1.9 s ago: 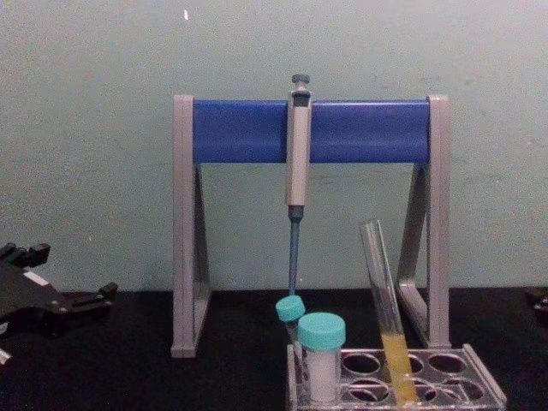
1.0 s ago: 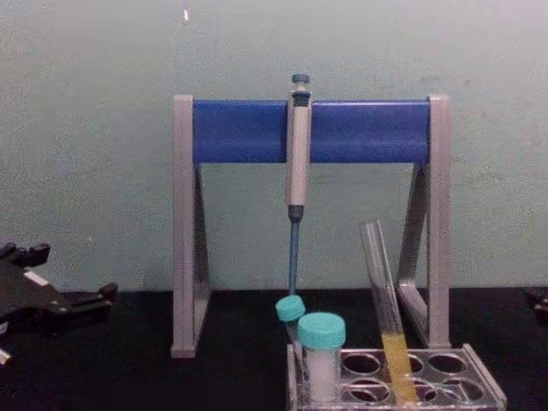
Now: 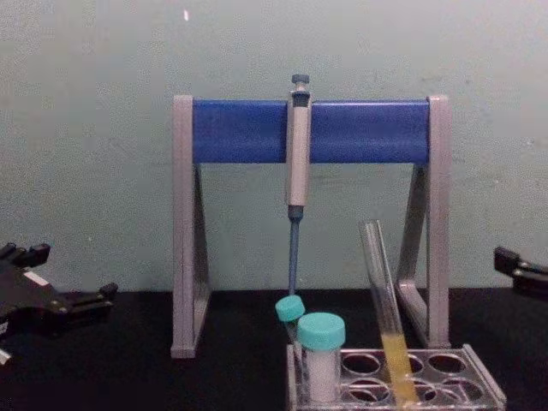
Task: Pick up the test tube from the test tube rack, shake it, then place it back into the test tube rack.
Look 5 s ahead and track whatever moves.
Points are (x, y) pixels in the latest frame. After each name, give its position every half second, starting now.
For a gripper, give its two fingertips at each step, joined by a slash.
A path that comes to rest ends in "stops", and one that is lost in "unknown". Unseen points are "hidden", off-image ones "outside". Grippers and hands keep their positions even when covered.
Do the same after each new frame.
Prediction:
glass test tube with yellow liquid: (390, 320) (390, 320) (390, 320) (390, 320) (390, 320) (390, 320) (390, 320) (395, 318) (395, 318) (401, 284) (424, 215)
robot's right gripper: (500, 254)/outside (434, 268)/(483, 221) (377, 276)/(423, 234) (353, 281)/(399, 243) (349, 289)/(394, 254) (350, 288)/(396, 254) (355, 283)/(388, 258) (368, 274)/(380, 265) (369, 274)/(380, 265) (379, 233)/(390, 227) (418, 141)/(431, 136)

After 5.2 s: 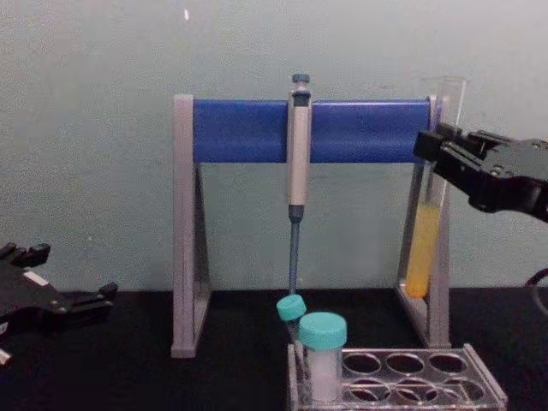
glass test tube with yellow liquid: (433, 187) (416, 185) (435, 218) (521, 211) (456, 183) (445, 203) (484, 223) (483, 201) (438, 190) (483, 214) (496, 209)
robot's right gripper: (422, 139)/(436, 133) (406, 137)/(419, 130) (419, 159)/(429, 152) (502, 159)/(514, 150) (440, 134)/(453, 128) (423, 132)/(431, 131) (497, 166)/(505, 161) (462, 149)/(474, 142) (420, 132)/(431, 129) (475, 158)/(484, 154) (487, 158)/(499, 152)

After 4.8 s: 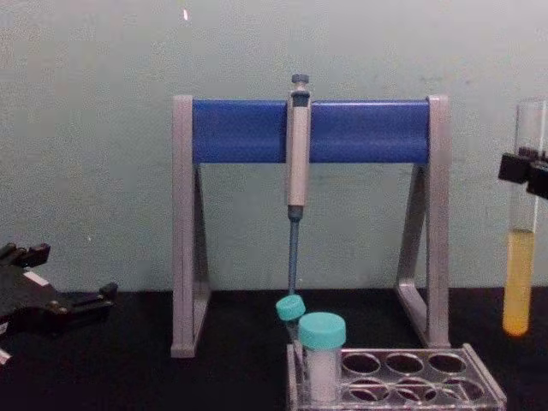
glass test tube with yellow liquid: (523, 218) (455, 197) (423, 192) (419, 218) (415, 243) (410, 260) (410, 278) (409, 296) (407, 307) (404, 316) (402, 320)
robot's right gripper: (504, 162)/(515, 156) (441, 148)/(454, 143) (413, 135)/(423, 132) (417, 167)/(426, 162) (401, 187)/(410, 182) (394, 206)/(404, 201) (386, 226)/(395, 219) (391, 244)/(401, 238) (388, 257)/(398, 250) (385, 273)/(395, 266) (384, 277)/(394, 270)

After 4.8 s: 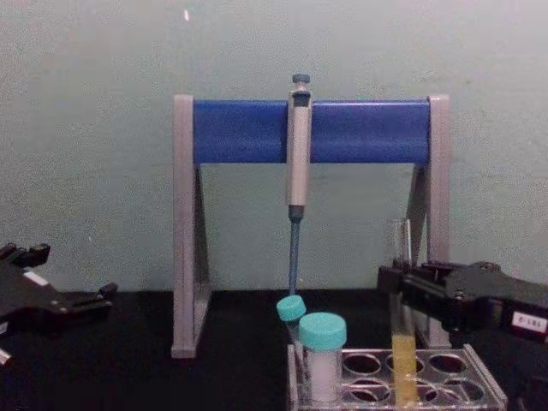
robot's right gripper: (384, 276)/(393, 269) (384, 277)/(394, 271) (378, 284)/(396, 270) (369, 289)/(404, 263) (367, 290)/(407, 261) (377, 268)/(418, 240) (456, 207)/(519, 193) (487, 284)/outside (487, 298)/outside stops

